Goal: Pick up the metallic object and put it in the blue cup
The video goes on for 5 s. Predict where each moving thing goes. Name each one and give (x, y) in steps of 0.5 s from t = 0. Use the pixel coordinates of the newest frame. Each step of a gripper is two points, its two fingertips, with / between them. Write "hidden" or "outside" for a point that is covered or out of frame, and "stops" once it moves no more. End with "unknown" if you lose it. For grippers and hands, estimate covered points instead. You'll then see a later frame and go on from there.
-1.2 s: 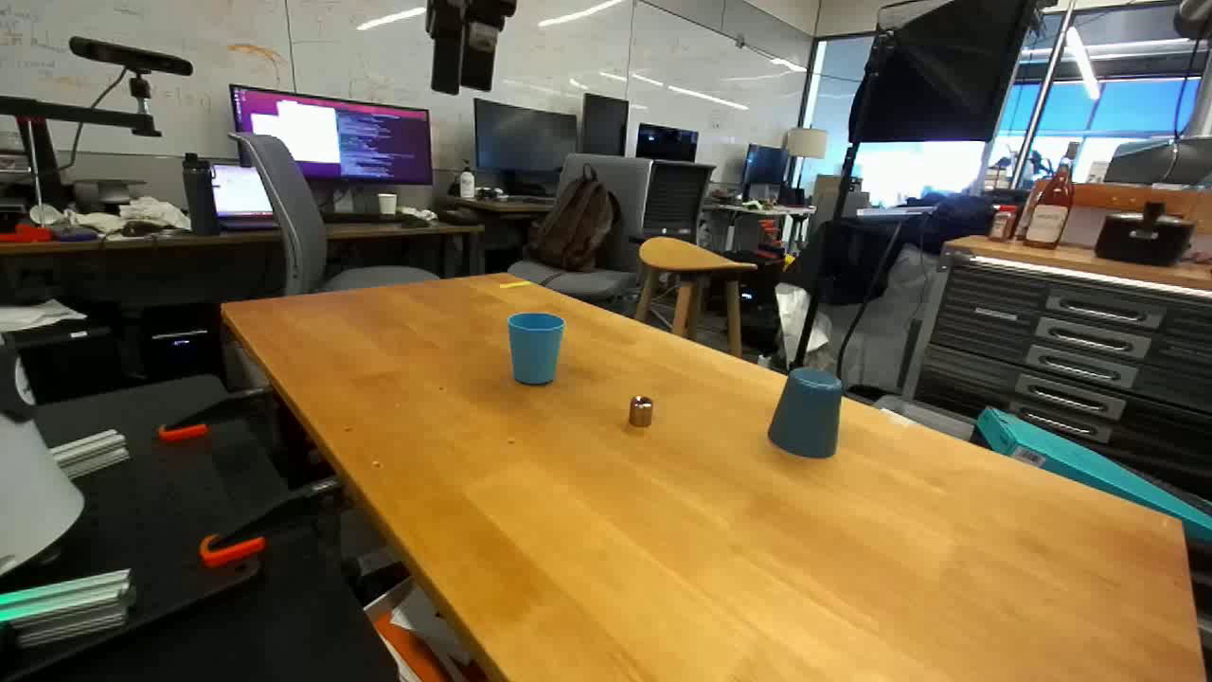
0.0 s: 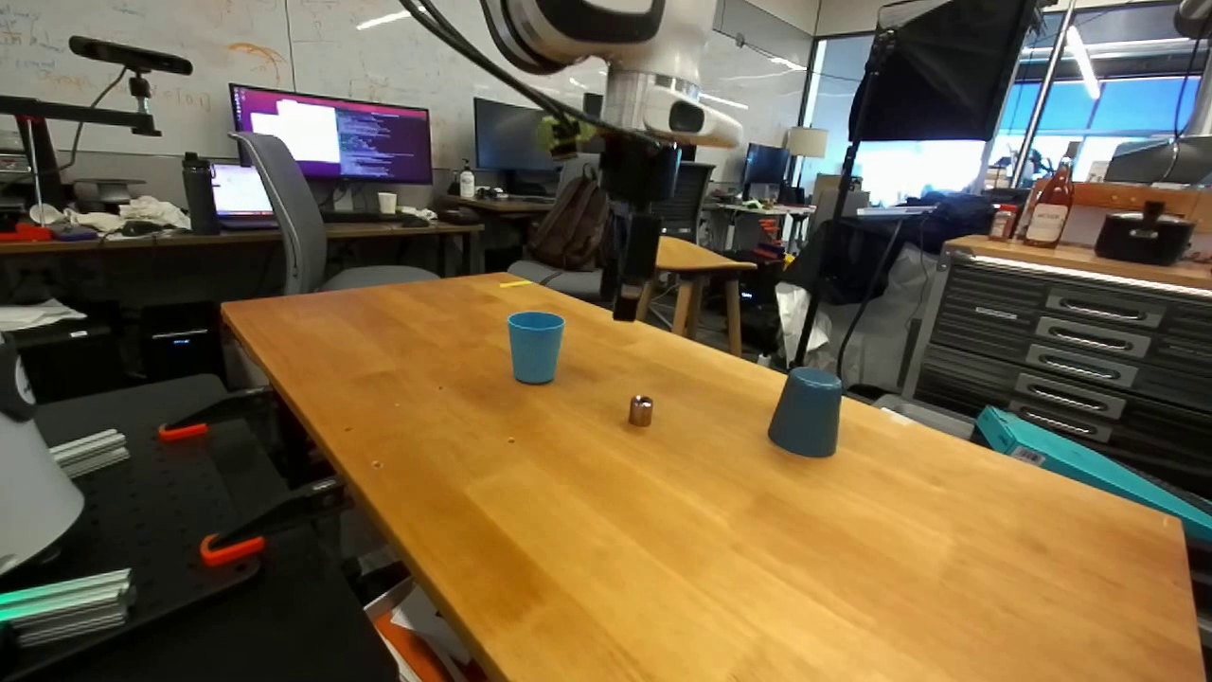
small metal cylinder: (640, 411) (640, 411) (640, 411) (640, 411) (643, 409) (633, 353) (603, 314) (569, 308) (551, 305) (542, 303) hidden
gripper: (624, 320)/(608, 300) (662, 401)/(649, 373) (647, 423)/(639, 396) (637, 424)/(634, 404) (642, 421)/(641, 412) (644, 371)/(641, 363) (596, 323)/(592, 314) (564, 324)/(559, 313) (547, 311)/(543, 298) (541, 319)/(536, 305) (544, 332)/(539, 317)

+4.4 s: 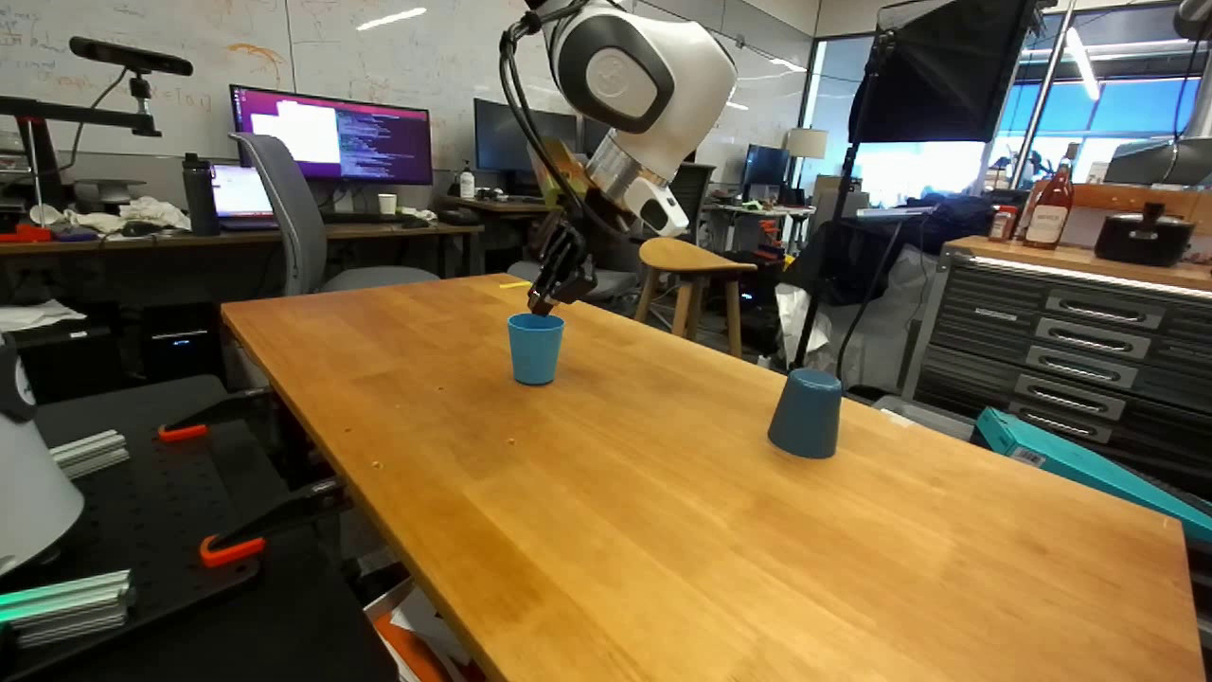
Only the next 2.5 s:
gripper: (538, 314)/(534, 301) (545, 332)/(540, 317) (547, 333)/(535, 301) (555, 293)/(547, 284) (622, 242)/(609, 238) (667, 206)/(623, 200)

